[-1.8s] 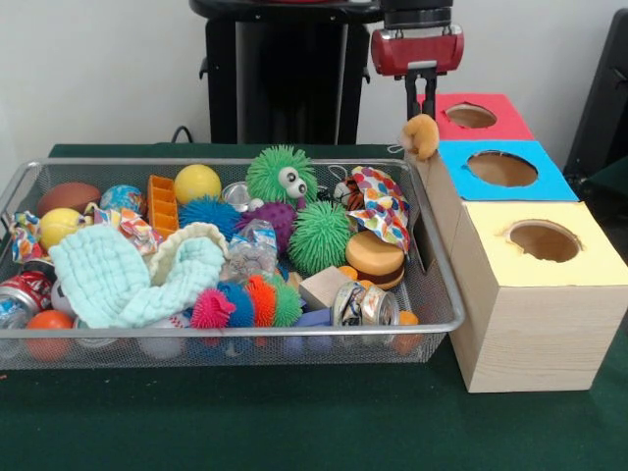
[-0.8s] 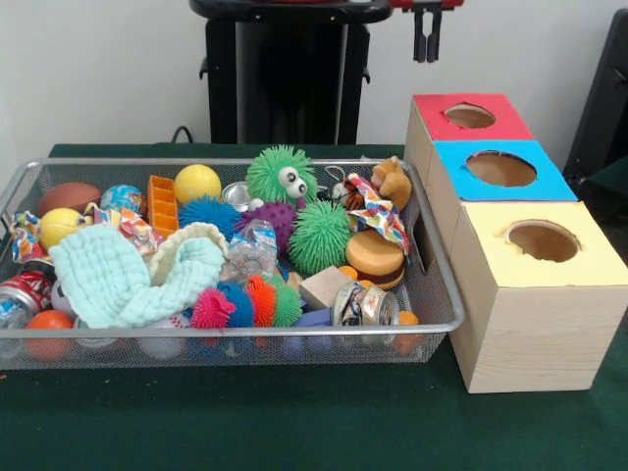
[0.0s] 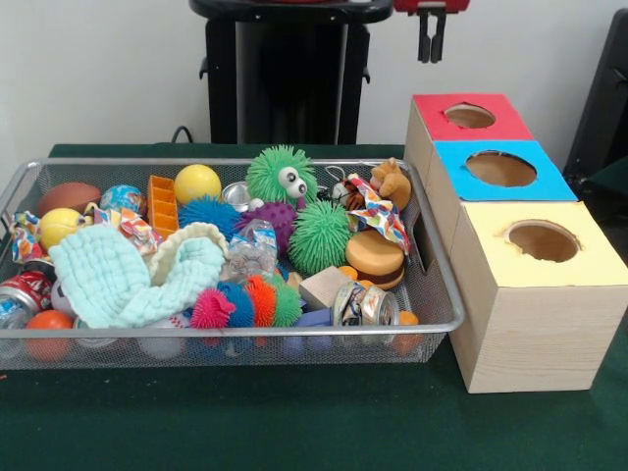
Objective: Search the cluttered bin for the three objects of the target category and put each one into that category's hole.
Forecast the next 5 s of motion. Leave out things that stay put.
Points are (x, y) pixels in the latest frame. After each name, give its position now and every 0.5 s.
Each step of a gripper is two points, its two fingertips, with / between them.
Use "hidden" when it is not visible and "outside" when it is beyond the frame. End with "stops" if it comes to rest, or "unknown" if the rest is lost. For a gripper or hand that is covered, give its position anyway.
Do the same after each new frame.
gripper: (427, 63)/(427, 63) (414, 72)/(414, 72) (389, 85)/(389, 85) (383, 105)/(383, 105) (385, 121)/(385, 121) (390, 137)/(390, 137) (389, 147)/(389, 147) (407, 164)/(380, 163) (423, 173)/(385, 173) (417, 192)/(381, 193) (407, 203)/(373, 204)

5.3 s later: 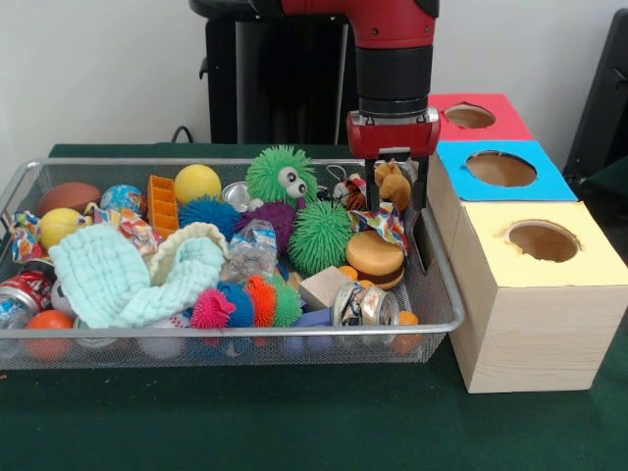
gripper: (411, 211)/(377, 213) (413, 204)/(381, 207) (397, 195)/(397, 195) (393, 195)/(393, 195) (387, 177)/(387, 177) (376, 141)/(376, 141) (385, 137)/(385, 137) (413, 136)/(379, 139) (415, 144)/(383, 148) (407, 165)/(377, 170) (394, 177)/(365, 182)

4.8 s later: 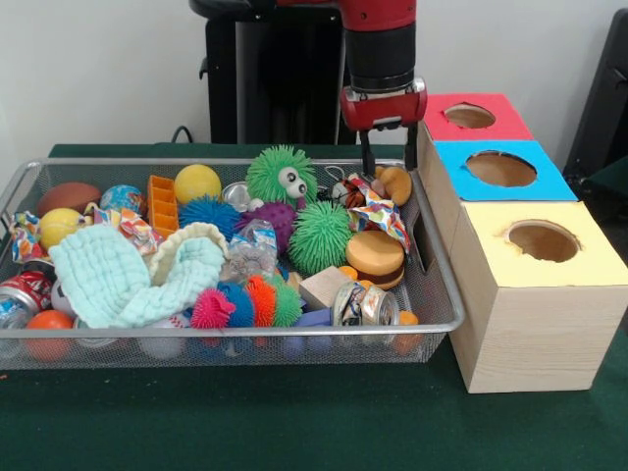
tan plush monkey: (392, 185) (392, 188) (391, 194) (388, 194) (380, 175) (376, 157) (388, 138) (408, 108) (436, 83) (486, 93) (508, 113)
gripper: (405, 170)/(375, 176) (392, 179)/(363, 184) (377, 191)/(377, 191) (373, 193)/(373, 193) (366, 170)/(366, 170) (362, 148)/(362, 148) (368, 136)/(368, 136) (394, 99)/(394, 99) (422, 76)/(422, 76) (466, 84)/(466, 84) (491, 109)/(491, 109)

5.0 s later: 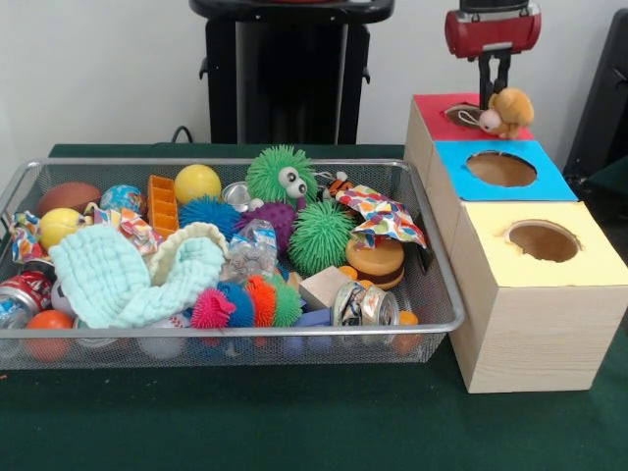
tan plush monkey: (508, 113) (495, 116) (476, 119) (476, 109) (484, 96) (473, 97) (463, 101) (473, 105) (480, 111) (479, 121) (478, 125)
gripper: (491, 105)/(491, 105) (477, 118)/(477, 118) (458, 121)/(458, 121) (462, 110)/(462, 110) (480, 92)/(480, 92) (456, 99)/(456, 99) (447, 104)/(447, 104) (451, 103)/(451, 103) (466, 109)/(466, 109) (462, 130)/(462, 130) (473, 144)/(455, 144)

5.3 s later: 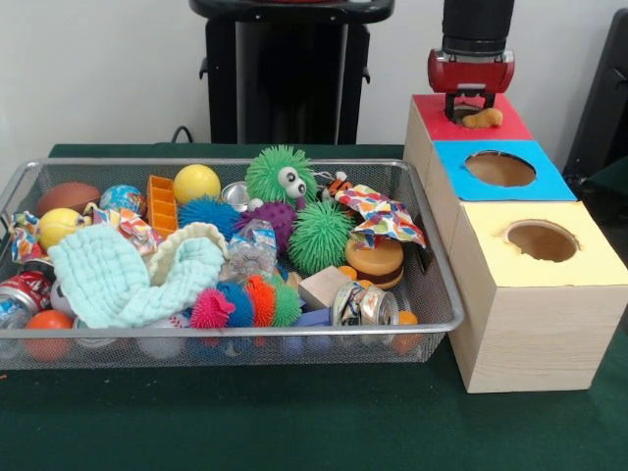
gripper: (473, 143)/(452, 143) (475, 124)/(454, 124) (472, 82)/(442, 82) (468, 77)/(436, 76) (446, 78)/(428, 77) (400, 78)/(400, 78) (351, 86)/(351, 86) (347, 126)/(347, 126) (358, 152)/(358, 152) (363, 164)/(363, 164) (363, 172)/(363, 172)

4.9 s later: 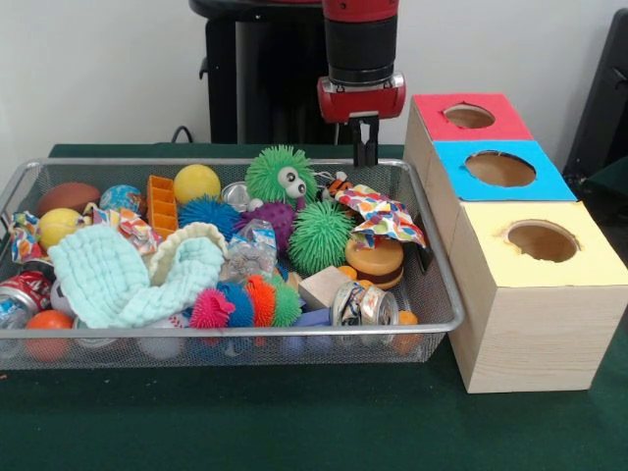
striped plush tiger: (341, 192) (341, 192) (339, 195) (336, 198) (336, 199) hidden hidden hidden hidden (357, 154) (364, 95)
gripper: (364, 169)/(364, 169) (358, 181)/(358, 181) (353, 187)/(348, 188) (367, 186)/(336, 190) (361, 187)/(331, 192) (363, 203)/(333, 208) (364, 219)/(345, 223) (350, 223)/(349, 223) (351, 216)/(351, 216) (354, 143)/(354, 143) (365, 90)/(364, 90)

